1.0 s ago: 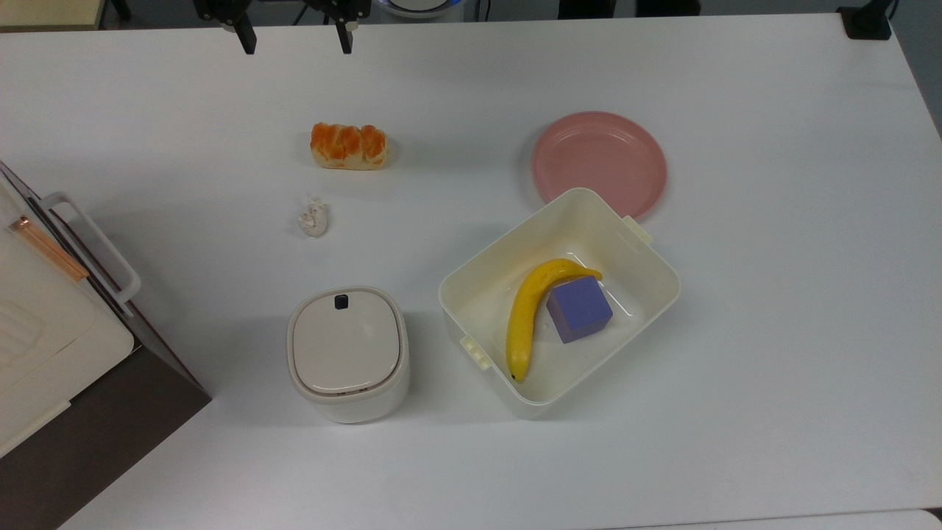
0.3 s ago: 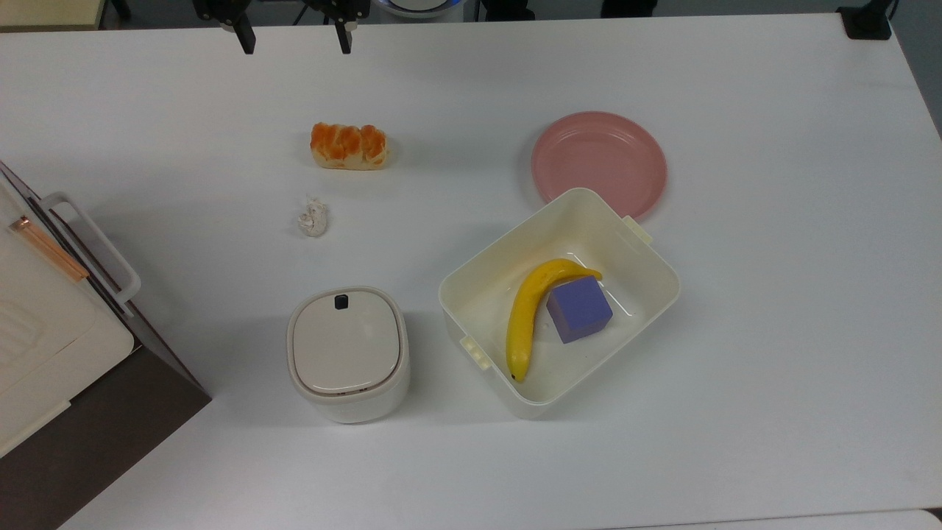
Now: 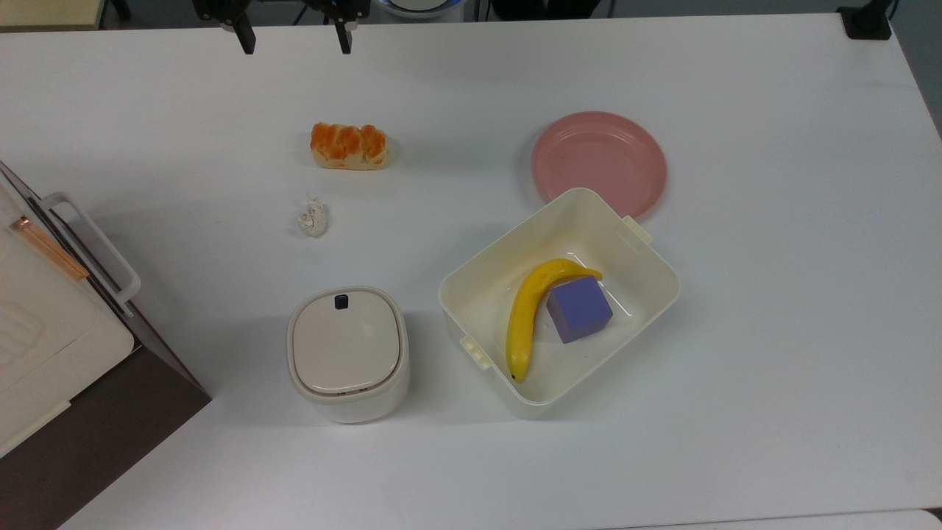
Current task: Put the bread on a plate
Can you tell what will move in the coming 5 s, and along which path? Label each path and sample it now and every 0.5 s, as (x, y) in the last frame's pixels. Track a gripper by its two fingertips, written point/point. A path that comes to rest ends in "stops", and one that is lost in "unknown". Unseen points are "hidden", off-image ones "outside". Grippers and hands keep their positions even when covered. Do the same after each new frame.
orange-topped bread roll: (349, 147) (349, 147) (349, 147) (349, 147) (349, 147) (349, 147) (349, 147) (349, 147) (349, 147) (368, 157) (402, 153)
gripper: (255, 48)/(342, 49) (263, 54)/(350, 54) (270, 60)/(357, 57) (280, 71)/(362, 60) (288, 59)/(347, 25) (348, 119)/(386, 82) (344, 146)/(374, 109) (343, 146)/(368, 109) (346, 147)/(356, 130) (362, 154)/(369, 146) (389, 141)/(401, 137)

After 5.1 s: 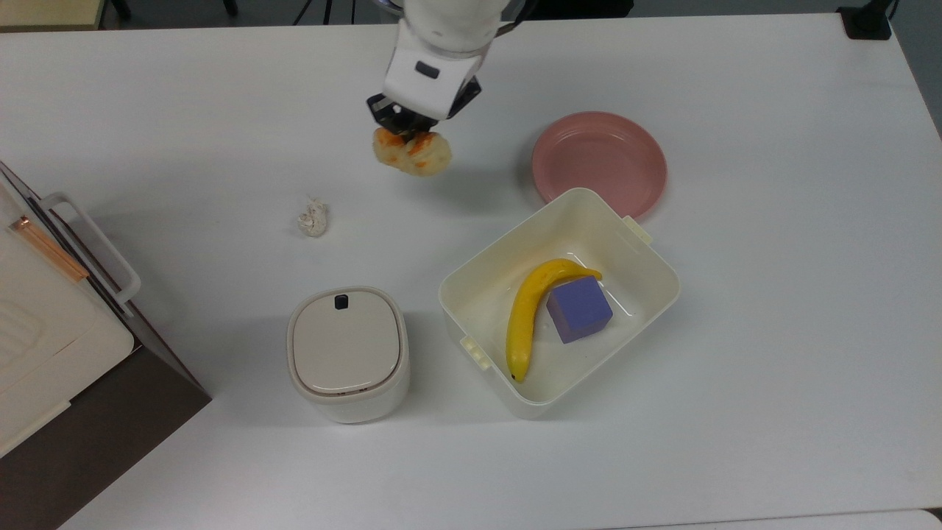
orange-topped bread roll: (412, 150) (526, 104) (603, 140) (601, 164) (595, 180) stops
gripper: (407, 137)/(418, 134) (526, 89)/(536, 88) (605, 128)/(614, 129) (600, 155)/(611, 157) (589, 145)/(628, 146) (548, 122)/(593, 120) (452, 88)/(511, 79) (298, 100)/(382, 101) (246, 83)/(333, 89) (255, 84)/(342, 90) (259, 55)/(346, 62)

